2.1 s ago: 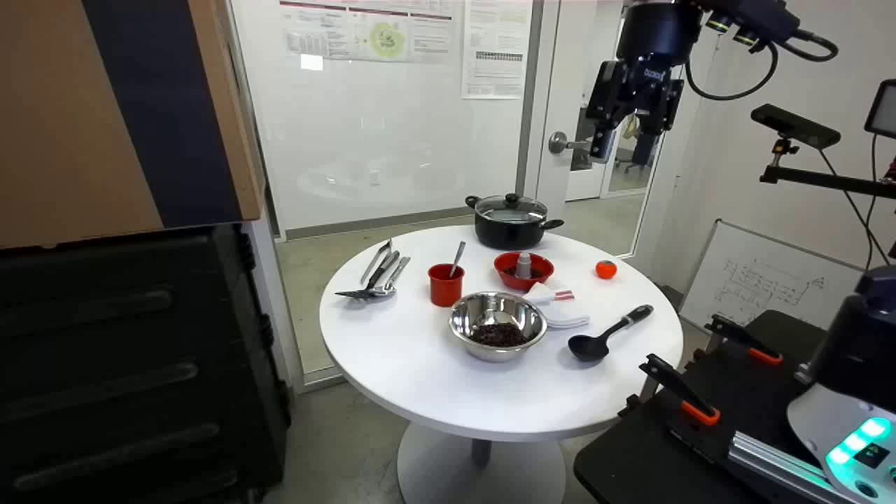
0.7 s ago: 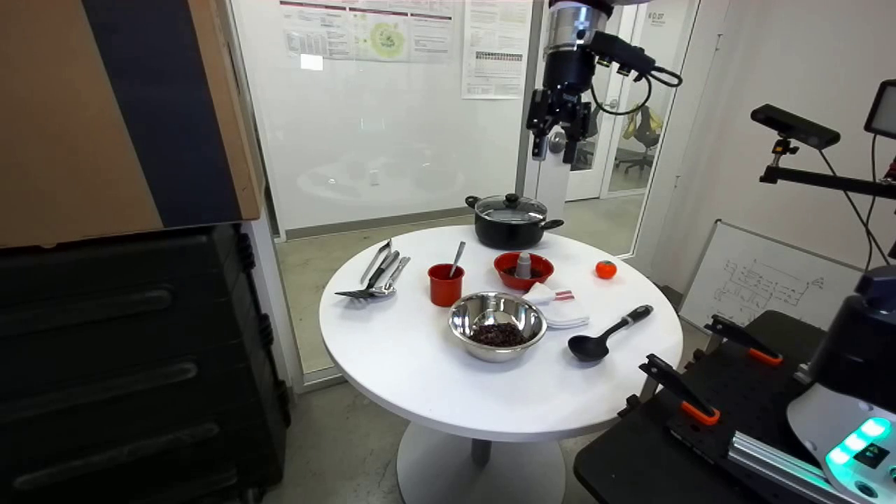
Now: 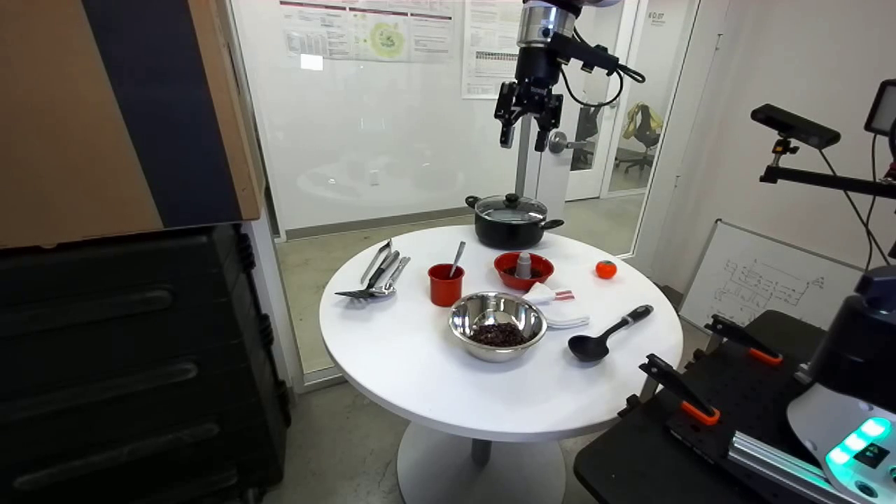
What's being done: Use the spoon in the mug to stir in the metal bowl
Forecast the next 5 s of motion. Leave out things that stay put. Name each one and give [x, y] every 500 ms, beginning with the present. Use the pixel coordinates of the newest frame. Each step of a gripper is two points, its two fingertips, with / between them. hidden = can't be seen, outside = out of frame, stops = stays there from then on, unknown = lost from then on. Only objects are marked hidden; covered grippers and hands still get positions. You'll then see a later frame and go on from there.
gripper: [539, 152]/[508, 150] [535, 158]/[510, 158] [529, 173]/[515, 173] [519, 185]/[501, 185] [516, 191]/[498, 191] [500, 212]/[487, 214] [481, 223]/[468, 226] [474, 230]/[459, 232] [471, 232]/[454, 234] [474, 233]/[457, 235] [473, 240]/[456, 243]

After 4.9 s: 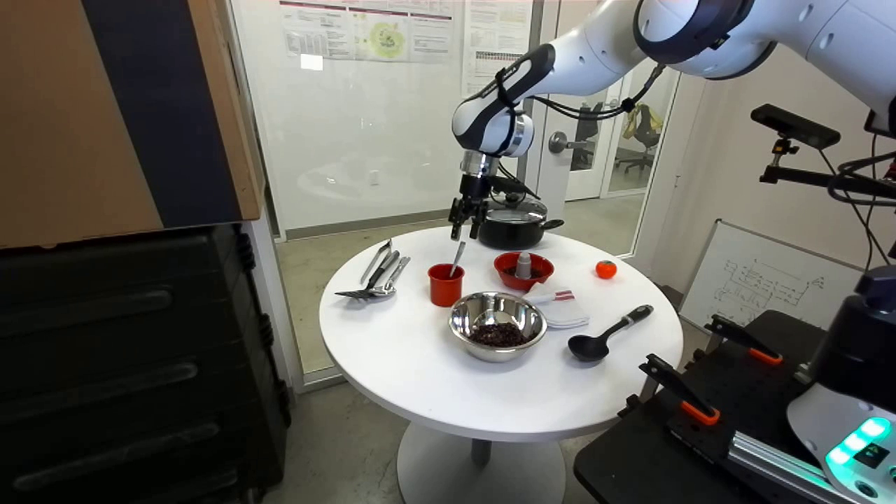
metal spoon: [454, 269] [454, 269] [454, 269] [453, 267] [451, 264] [447, 260] [443, 257] [437, 247] [451, 227] [476, 226] [496, 234]
gripper: [474, 239]/[457, 242] [475, 243]/[457, 246] [475, 246]/[463, 248] [467, 247]/[466, 247] [464, 244]/[462, 244] [458, 241]/[457, 241] [451, 237]/[450, 238] [446, 219]/[445, 219] [460, 193]/[459, 194] [485, 186]/[484, 186] [504, 196]/[504, 196]

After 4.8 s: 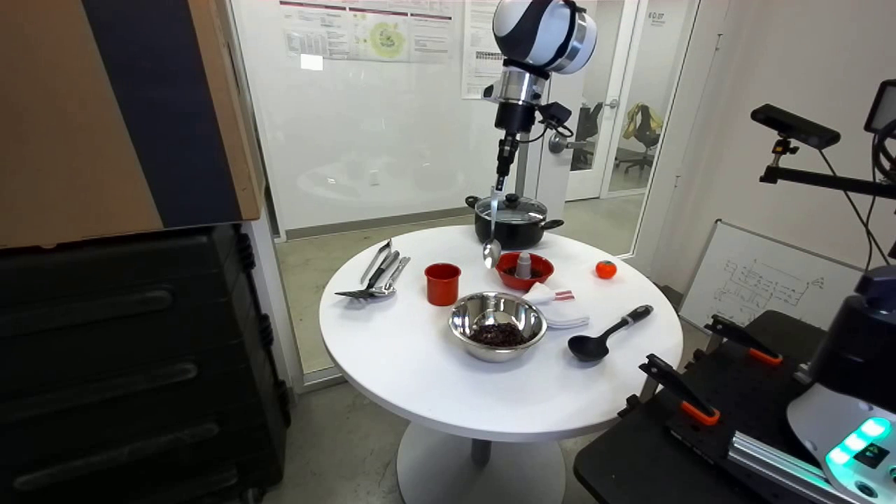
metal spoon: [493, 232] [500, 236] [501, 252] [513, 281] [519, 304] [511, 308] [506, 310] [501, 309] [496, 303] [487, 304] [483, 307]
gripper: [500, 194]/[500, 194] [505, 196]/[505, 196] [505, 212]/[505, 213] [517, 244]/[517, 245] [523, 267]/[524, 267] [514, 266]/[514, 267] [512, 272]/[512, 273] [507, 270]/[507, 271] [502, 268]/[502, 269] [489, 270]/[489, 271] [485, 275]/[485, 276]

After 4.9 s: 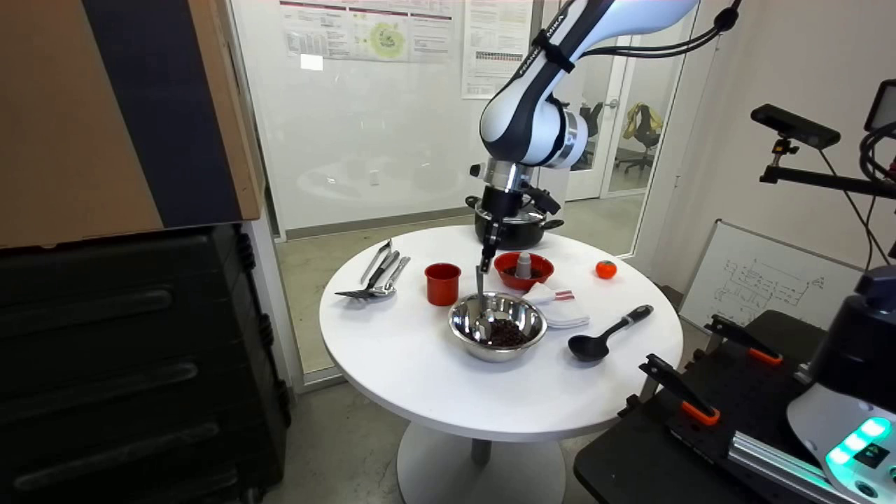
metal spoon: [480, 305] [490, 310] [497, 310] [500, 302] [498, 296] [490, 296] [483, 303] [481, 310] [496, 311] [508, 309] [509, 301]
gripper: [484, 272]/[484, 273] [494, 282]/[494, 283] [503, 274]/[503, 274] [507, 265]/[507, 266] [505, 257]/[505, 258] [496, 264]/[496, 265] [487, 272]/[487, 273] [487, 278]/[487, 279] [505, 277]/[505, 278] [520, 271]/[520, 272] [520, 264]/[520, 265]

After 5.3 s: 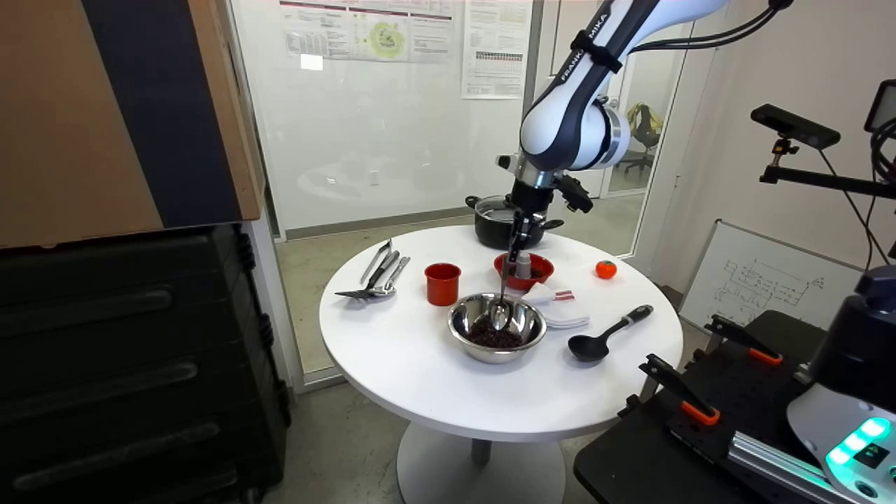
metal spoon: [501, 297] [490, 303] [485, 312] [489, 314] [494, 310] [492, 305] [491, 300] [487, 304] [486, 309] [486, 294] [478, 264]
gripper: [510, 261]/[510, 262] [496, 266]/[496, 268] [492, 280]/[492, 281] [494, 284]/[494, 285] [507, 273]/[507, 274] [511, 263]/[511, 264] [499, 263]/[499, 264] [495, 273]/[495, 275] [492, 280]/[492, 282] [498, 262]/[498, 263] [487, 228]/[487, 230]

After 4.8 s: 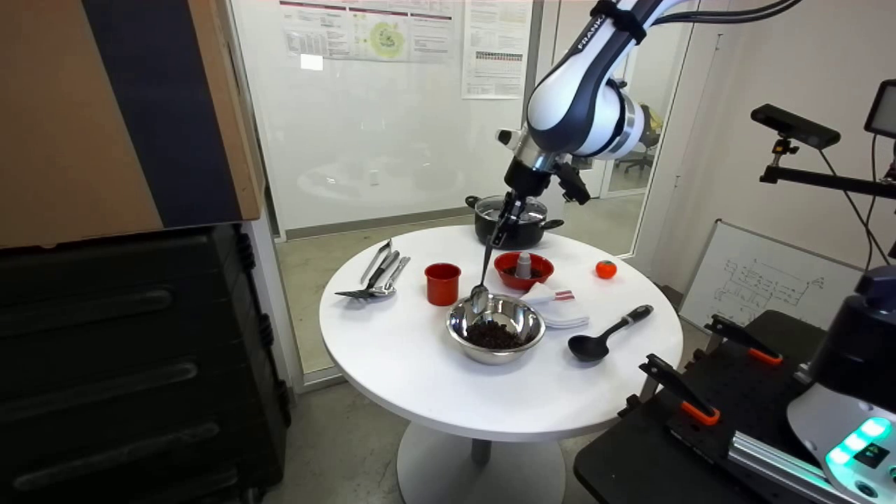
metal spoon: [483, 279] [472, 242] [471, 229] [457, 236] [448, 240] [448, 244] [449, 258] [454, 265] stops
gripper: [493, 243]/[493, 244] [483, 207]/[483, 208] [483, 195]/[482, 196] [465, 208]/[464, 209] [455, 208]/[454, 209] [454, 216]/[453, 217] [455, 228]/[454, 229] [462, 242]/[462, 243] [465, 243]/[464, 244] [470, 246]/[469, 246] [476, 244]/[474, 246]

